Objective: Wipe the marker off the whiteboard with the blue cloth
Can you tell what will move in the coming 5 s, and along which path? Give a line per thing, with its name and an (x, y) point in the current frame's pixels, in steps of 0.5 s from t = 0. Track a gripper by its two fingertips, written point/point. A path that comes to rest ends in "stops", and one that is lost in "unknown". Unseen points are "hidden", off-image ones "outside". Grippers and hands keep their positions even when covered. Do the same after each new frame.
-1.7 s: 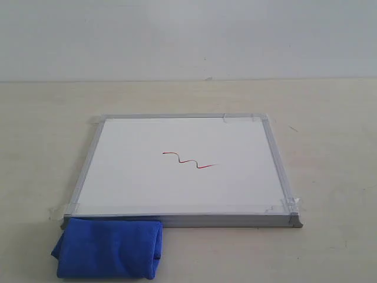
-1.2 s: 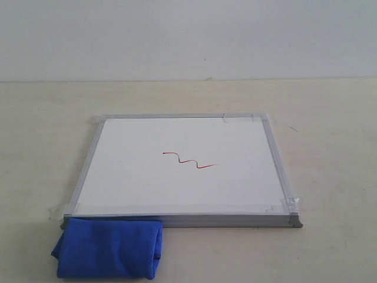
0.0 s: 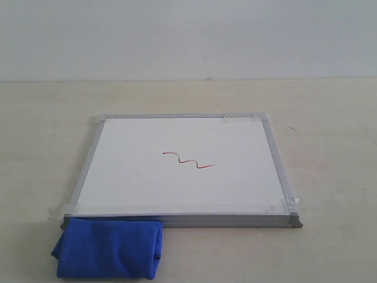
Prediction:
blue cloth: (108, 248) (108, 248) (108, 248) (108, 248) (108, 248) (108, 248) (108, 246) (104, 234) (104, 178) (157, 118) (154, 150)
robot's right gripper: outside outside (184, 154)/(184, 154) (95, 222)/(115, 191) (114, 225)/(140, 197) (115, 234)/(147, 203) (113, 234)/(146, 206) (131, 220)/(134, 217) (127, 130)/(129, 128) (194, 106)/(196, 105) (180, 136)/(182, 135)

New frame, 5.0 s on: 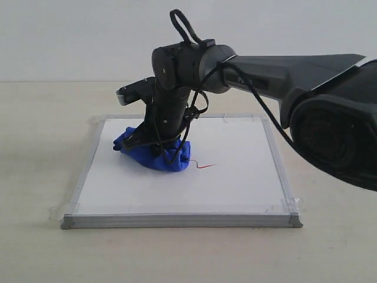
blue cloth: (154, 150) (160, 154) (166, 158) (171, 162) (189, 159) (208, 157) (226, 155) (235, 150) (294, 129) (306, 131) (304, 143)
robot's right gripper: (180, 136)/(182, 135) (214, 128)/(216, 127) (219, 134)/(220, 133) (193, 151)/(194, 150) (223, 139)/(224, 138) (233, 151)/(234, 150) (245, 153)/(246, 152) (232, 139)/(233, 138) (333, 123)/(335, 124) (328, 131)/(330, 132) (323, 148)/(326, 149)

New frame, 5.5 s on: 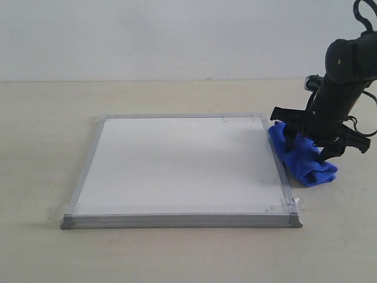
robot's right gripper: (314, 143)/(344, 156) (330, 153)/(331, 154) (325, 152)/(326, 153) (310, 143)/(349, 165) (330, 109)/outside (374, 108)/(374, 108) outside outside outside outside outside

